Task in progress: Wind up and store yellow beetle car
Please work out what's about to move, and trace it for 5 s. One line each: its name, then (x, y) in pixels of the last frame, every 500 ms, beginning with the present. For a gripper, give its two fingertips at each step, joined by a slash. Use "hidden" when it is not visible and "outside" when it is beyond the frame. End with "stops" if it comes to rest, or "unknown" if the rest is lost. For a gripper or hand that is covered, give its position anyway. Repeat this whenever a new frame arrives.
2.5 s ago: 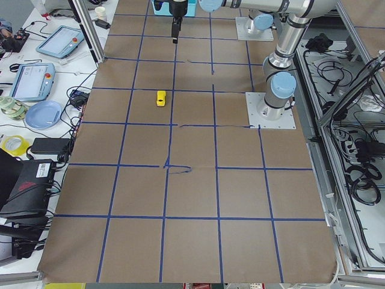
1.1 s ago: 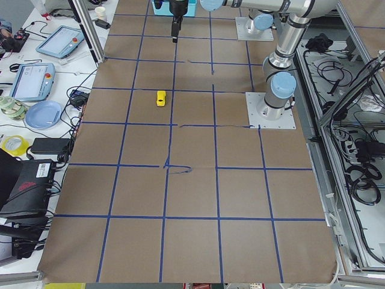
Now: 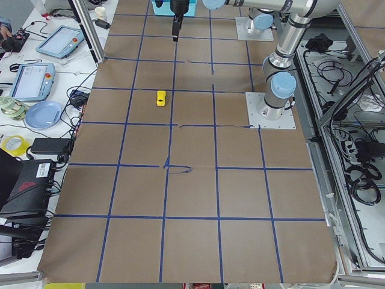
robot's left gripper: (176, 42)/(179, 30) (176, 42)/(179, 30) (168, 46)/(177, 36) (168, 64)/(181, 57) (160, 75)/(175, 72) (155, 83)/(171, 81) (153, 89)/(169, 88) (153, 93)/(169, 93) (154, 94)/(169, 94) (153, 94)/(167, 94) (153, 97)/(167, 97)

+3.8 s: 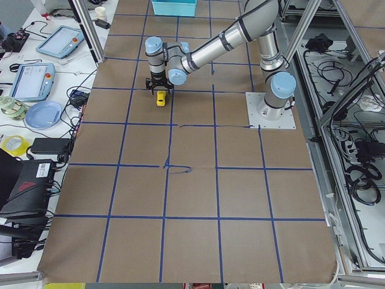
yellow toy beetle car: (161, 98) (161, 98) (161, 98) (161, 98) (161, 98) (161, 98) (161, 98) (160, 101) (159, 104) (158, 108) (158, 114)
robot's left gripper: (154, 94)/(169, 93) (153, 94)/(167, 95) (152, 96)/(167, 95) (153, 98)/(168, 97) (155, 97)/(169, 96) (156, 98)/(169, 97) (157, 98)/(166, 98) (158, 98)/(165, 98) (157, 102)/(164, 102) (155, 108)/(162, 108) (155, 115)/(163, 116)

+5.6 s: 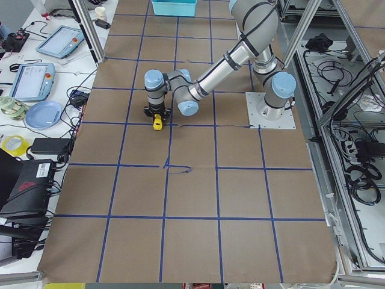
yellow toy beetle car: (158, 122) (158, 126) (160, 112) (162, 96) (164, 76) (168, 30) hidden hidden hidden (167, 22) (167, 22)
robot's left gripper: (155, 121)/(163, 122) (156, 125)/(163, 126) (156, 128)/(164, 129) (153, 128)/(165, 128) (152, 123)/(164, 124) (151, 100)/(163, 99) (153, 73)/(165, 67) (158, 52)/(168, 41) (172, 41)/(176, 29) (181, 42)/(184, 31) (172, 42)/(174, 31)
robot's right gripper: outside outside outside outside outside outside outside outside (179, 5)/outside (177, 12)/(168, 6) (175, 20)/(165, 15)

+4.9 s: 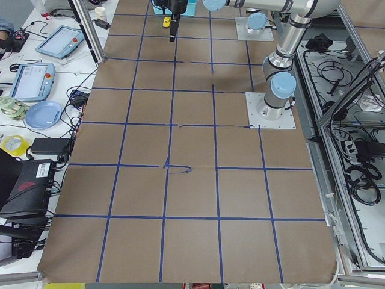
robot's right gripper: (175, 20)/(165, 15) (174, 24)/(165, 19) (172, 24)/(167, 22) (169, 10)/(164, 7) outside outside (177, 2)/(172, 2) outside outside outside outside

